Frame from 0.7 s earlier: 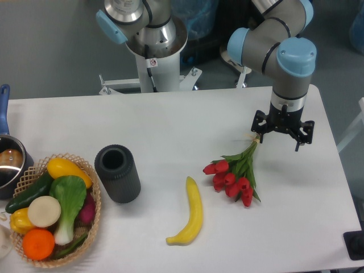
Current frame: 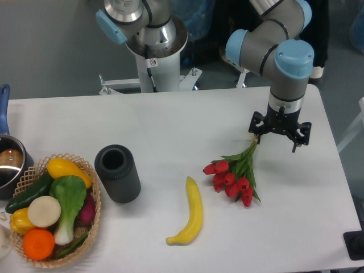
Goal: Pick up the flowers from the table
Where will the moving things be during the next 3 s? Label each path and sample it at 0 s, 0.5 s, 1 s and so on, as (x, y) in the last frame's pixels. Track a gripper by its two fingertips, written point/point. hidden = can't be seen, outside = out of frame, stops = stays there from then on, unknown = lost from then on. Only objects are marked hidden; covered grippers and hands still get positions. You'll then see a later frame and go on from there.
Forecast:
bunch of red tulips: (237, 172) (237, 172) (237, 172) (236, 171) (234, 171) (248, 169) (262, 168)
black robot gripper: (258, 144)/(293, 152) (247, 146)/(280, 156) (236, 147)/(267, 159) (229, 154)/(252, 165) (235, 158)/(244, 162) (250, 153)/(259, 156) (266, 148)/(275, 151)

